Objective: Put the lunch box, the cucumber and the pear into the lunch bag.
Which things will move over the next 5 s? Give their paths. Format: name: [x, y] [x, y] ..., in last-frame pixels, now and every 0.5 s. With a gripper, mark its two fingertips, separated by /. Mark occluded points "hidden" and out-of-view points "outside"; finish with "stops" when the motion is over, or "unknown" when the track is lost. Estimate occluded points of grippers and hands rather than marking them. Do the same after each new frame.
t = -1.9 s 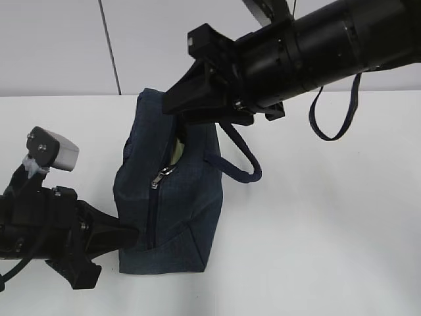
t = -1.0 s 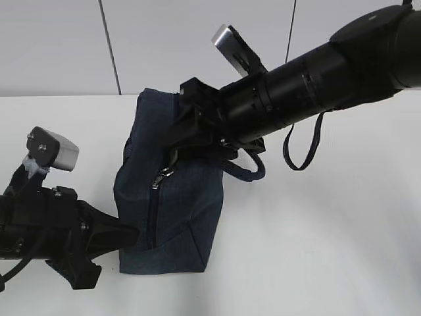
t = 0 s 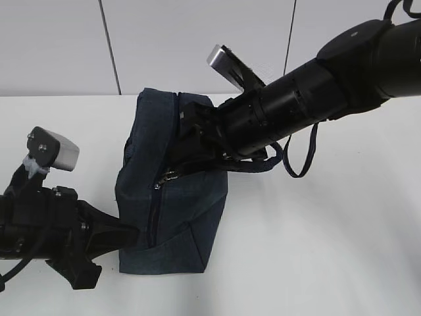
robot's left gripper: [138, 235]/[138, 236] [138, 235]/[138, 236] [138, 235]/[138, 236] [138, 235]/[138, 236] [138, 235]/[138, 236] [138, 233]/[138, 234] [137, 233]/[138, 234] [137, 234]/[137, 234] [137, 234]/[137, 234] [137, 231]/[140, 235] [85, 108]/[102, 109]
robot's right gripper: [168, 159]/[183, 165] [164, 164]/[179, 170] [153, 163]/[169, 171] [158, 174]/[166, 177] [152, 158]/[153, 158] [149, 126]/[150, 126] [158, 97]/[158, 97] [156, 79]/[157, 79] [176, 76]/[176, 76] [169, 78]/[169, 78] [171, 85]/[171, 85]

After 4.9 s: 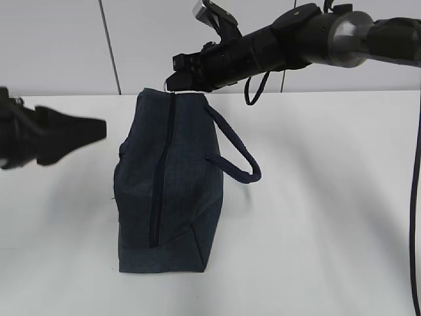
dark blue lunch bag: [170, 183] [169, 183] [169, 183] [170, 184] [169, 179] [171, 176] [173, 175] [173, 175] [172, 177] stops
robot's left gripper: [93, 133]/[108, 136] [126, 82]/[141, 79] [146, 93]/[161, 91] [161, 102]/[164, 102] [159, 93]/[161, 93] [156, 84]/[157, 84] [160, 83]/[166, 83] [136, 95]/[150, 96] [68, 120]/[90, 125] outside/[9, 92] outside
robot's right gripper: [171, 85]/[172, 85] [171, 85]/[171, 85] [171, 85]/[171, 85] [171, 84]/[171, 84] [184, 81]/[185, 81] [196, 104]/[197, 104] [197, 60]/[211, 67] [234, 45]/[252, 50] [250, 30]/[270, 30] [261, 58]/[281, 51] [373, 138]/[398, 126]

